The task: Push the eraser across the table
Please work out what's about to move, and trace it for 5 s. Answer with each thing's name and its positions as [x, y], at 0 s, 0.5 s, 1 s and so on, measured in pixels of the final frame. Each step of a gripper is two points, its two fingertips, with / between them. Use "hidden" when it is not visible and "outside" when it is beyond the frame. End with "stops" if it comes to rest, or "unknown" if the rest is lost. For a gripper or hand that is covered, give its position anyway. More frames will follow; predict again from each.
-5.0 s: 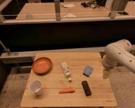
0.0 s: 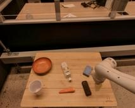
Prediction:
black eraser: [86, 88] [86, 88] [86, 88] [85, 88] [85, 87] [85, 87] [84, 87] [84, 87] [84, 87] stops
robot gripper: [97, 91]/[98, 90] [96, 90]/[97, 89] [95, 90]/[96, 89] [94, 90]/[94, 89] [93, 89]/[93, 88] [92, 89]/[92, 88] [91, 89]/[91, 87] [90, 89]/[90, 87] [89, 88]/[89, 87] [88, 88]/[88, 86] [87, 88]/[87, 86]

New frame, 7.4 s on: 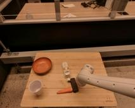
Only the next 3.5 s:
black eraser: [74, 85] [73, 85] [70, 85] stops
orange carrot: [65, 91] [64, 91] [61, 92] stops
robot gripper: [78, 85]/[78, 84] [77, 85]/[77, 83] [74, 84]/[73, 83] stops

